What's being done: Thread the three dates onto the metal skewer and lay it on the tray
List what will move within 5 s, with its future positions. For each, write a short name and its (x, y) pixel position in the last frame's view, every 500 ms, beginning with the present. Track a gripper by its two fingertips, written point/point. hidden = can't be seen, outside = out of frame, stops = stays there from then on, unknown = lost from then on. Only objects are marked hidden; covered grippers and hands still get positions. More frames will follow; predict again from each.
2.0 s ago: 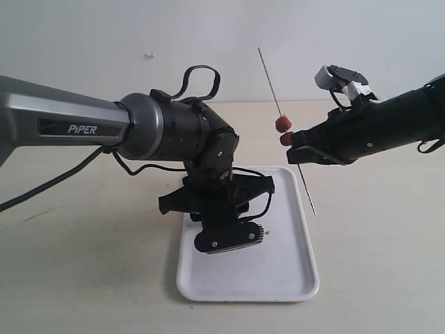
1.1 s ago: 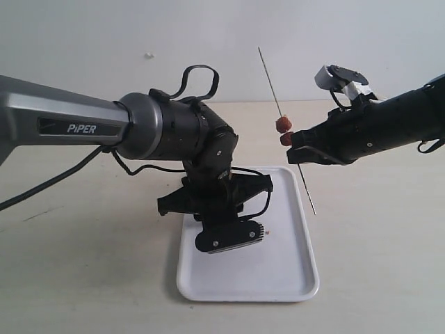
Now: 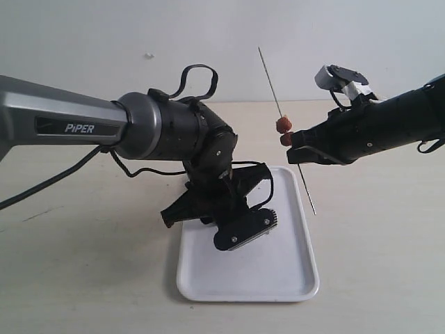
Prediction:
thin metal skewer: (286, 131) (286, 131) (286, 131) (271, 143) (256, 154) (253, 149) (253, 146) (250, 122) (253, 103) (254, 93) (255, 93)
red date: (287, 139) (287, 139) (286, 140) (272, 152) (258, 164) (255, 158) (256, 157) (253, 136) (254, 120) (256, 113) (259, 115)
red date: (283, 124) (283, 124) (282, 125) (266, 136) (250, 148) (248, 142) (249, 141) (248, 120) (252, 104) (253, 100) (255, 102)
red date: hidden hidden hidden hidden (198, 47) (204, 49) (209, 49) (227, 60) (252, 75) (255, 83) (256, 86)
robot's left gripper: (235, 213)/(219, 221) (240, 174)/(230, 189) (222, 80)/(234, 86) (197, 45)/(207, 36) (199, 50)/(208, 39) (205, 53)/(214, 41) (211, 53)/(219, 42) (229, 64)/(238, 54) (255, 80)/(265, 71) (249, 90)/(269, 78) (236, 79)/(255, 65)
robot's right gripper: (290, 158)/(291, 158) (290, 158)/(291, 158) (288, 158)/(289, 158) (268, 166)/(269, 166) (259, 183)/(259, 183) (256, 177)/(256, 177) (257, 176)/(257, 176) (252, 155)/(253, 155) (250, 140)/(251, 140) (251, 129)/(252, 129) (255, 131)/(255, 131)

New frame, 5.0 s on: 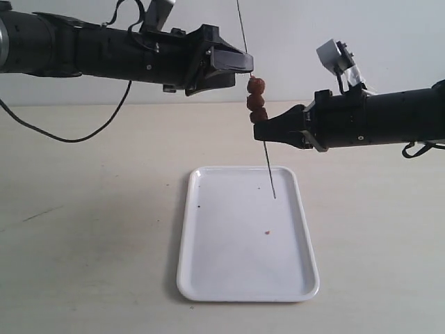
thin metal skewer: (255, 93) (261, 117) (271, 145) (265, 174) (245, 210) (242, 226) (241, 238) (235, 240) (231, 241) stops
red date: (259, 115) (264, 134) (273, 158) (266, 180) (245, 216) (242, 230) (240, 240) (235, 241) (233, 243) stops
red date: (255, 102) (261, 120) (270, 145) (264, 168) (243, 206) (240, 219) (239, 229) (234, 229) (230, 229) stops
red date: (256, 86) (261, 106) (269, 131) (264, 157) (243, 194) (241, 208) (240, 218) (236, 220) (232, 219) stops
robot's left gripper: (236, 79)/(255, 65) (247, 71)/(247, 71) (195, 74)/(195, 74) (123, 43)/(124, 43) (85, 47)/(85, 47) (82, 41)/(83, 41) (82, 41)/(83, 41) (45, 18)/(46, 19) (12, 14)/(12, 14) (20, 78)/(21, 78) (6, 102)/(6, 102)
robot's right gripper: (255, 131)/(255, 131) (261, 150)/(262, 150) (270, 173)/(271, 173) (264, 197)/(265, 198) (240, 229)/(241, 230) (238, 253)/(239, 253) (233, 250)/(244, 255) (228, 243)/(249, 251) (239, 224)/(254, 226) (258, 173)/(258, 173) (276, 205)/(276, 205)

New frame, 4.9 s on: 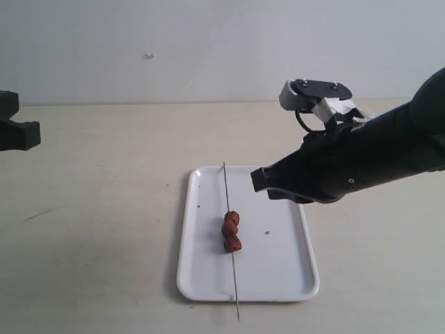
robot's left gripper: (13, 99)/(13, 99) outside outside outside outside outside outside outside outside outside outside
robot's right gripper: (268, 193)/(268, 193) (295, 230)/(295, 230) (305, 191)/(305, 191) (420, 87)/(420, 87) outside outside outside outside outside outside outside

